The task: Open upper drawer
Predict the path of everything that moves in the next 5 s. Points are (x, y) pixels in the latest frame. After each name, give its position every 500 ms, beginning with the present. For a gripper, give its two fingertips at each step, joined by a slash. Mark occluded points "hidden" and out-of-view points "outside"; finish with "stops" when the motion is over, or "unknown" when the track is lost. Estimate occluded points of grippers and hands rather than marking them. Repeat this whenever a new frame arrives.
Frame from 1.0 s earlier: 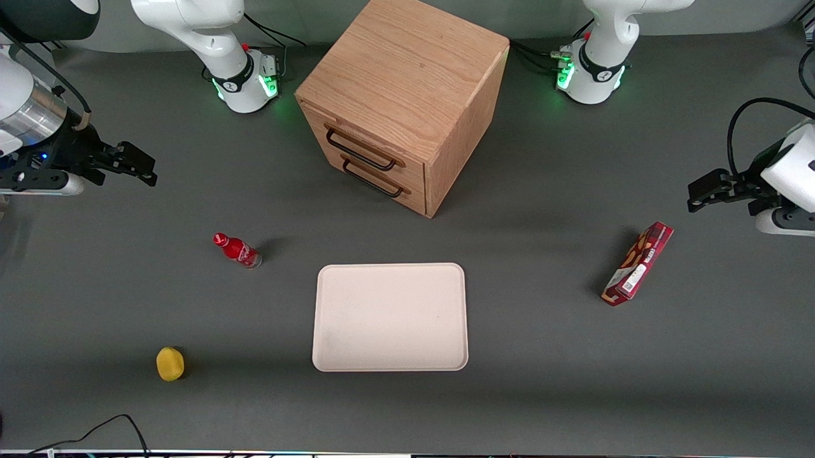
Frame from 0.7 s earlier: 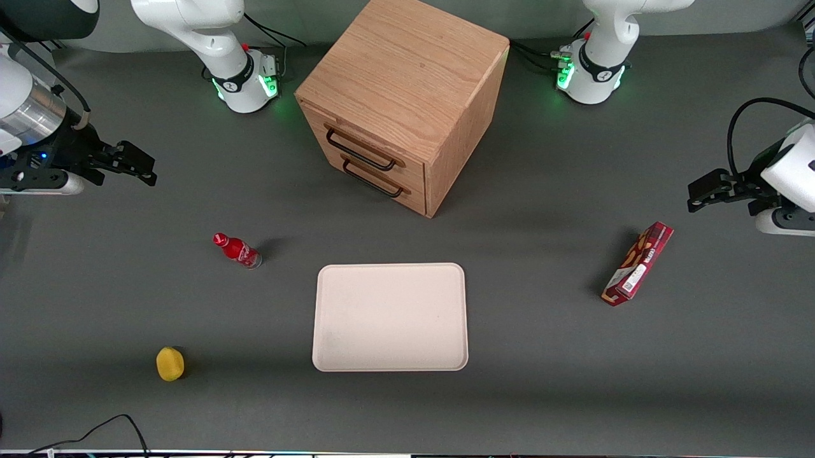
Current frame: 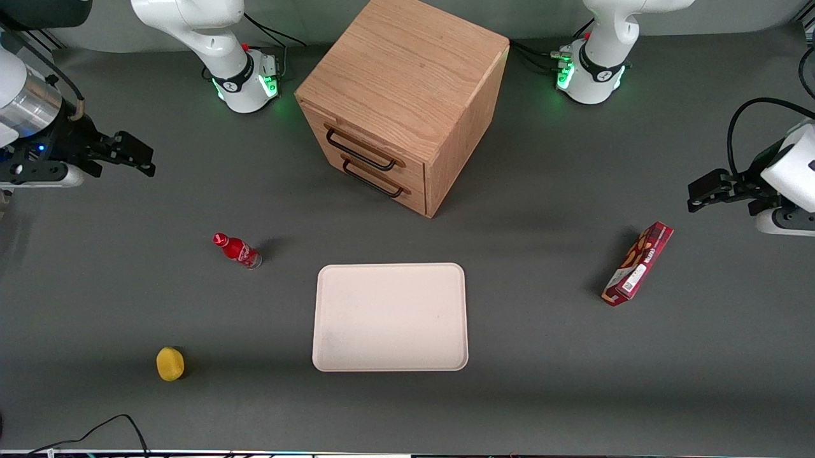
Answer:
wooden upper drawer with black handle: (393, 104) (393, 104) (393, 104) (393, 104) (393, 104) (393, 104) (393, 104) (393, 104) (391, 107) (382, 122) (374, 133)
gripper: (102, 174)/(152, 173) (167, 147)/(218, 132) (233, 155)/(267, 120) (284, 167)/(308, 128) (316, 175)/(338, 139) (329, 181)/(350, 148) (339, 184)/(360, 151) (343, 186)/(364, 154) (342, 189)/(363, 158) (333, 207)/(355, 177) (323, 222)/(346, 191)

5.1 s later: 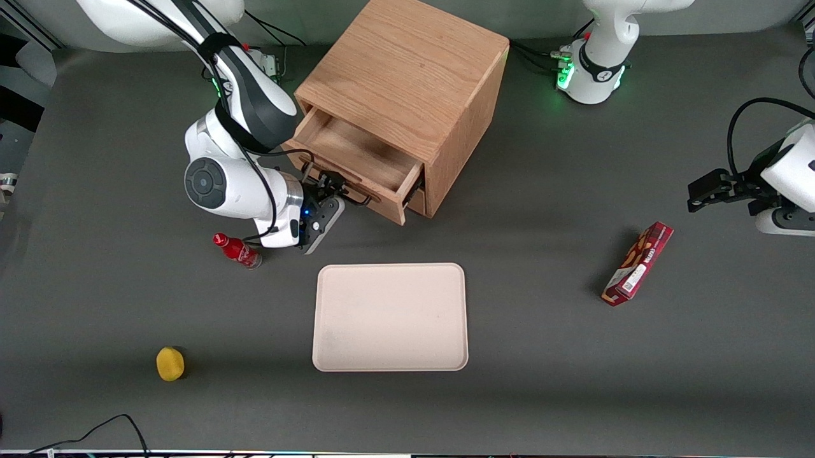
wooden upper drawer with black handle: (373, 135) (366, 146) (358, 157) (351, 168) (344, 179) (341, 184) stops
gripper: (322, 223)/(344, 192) (306, 232)/(328, 200) (300, 242)/(321, 210) (288, 254)/(309, 220) (276, 268)/(297, 233) (271, 275)/(293, 240) (266, 277)/(287, 242) (241, 268)/(263, 230) (187, 199)/(229, 168) (145, 189)/(193, 190) (121, 188)/(169, 189)

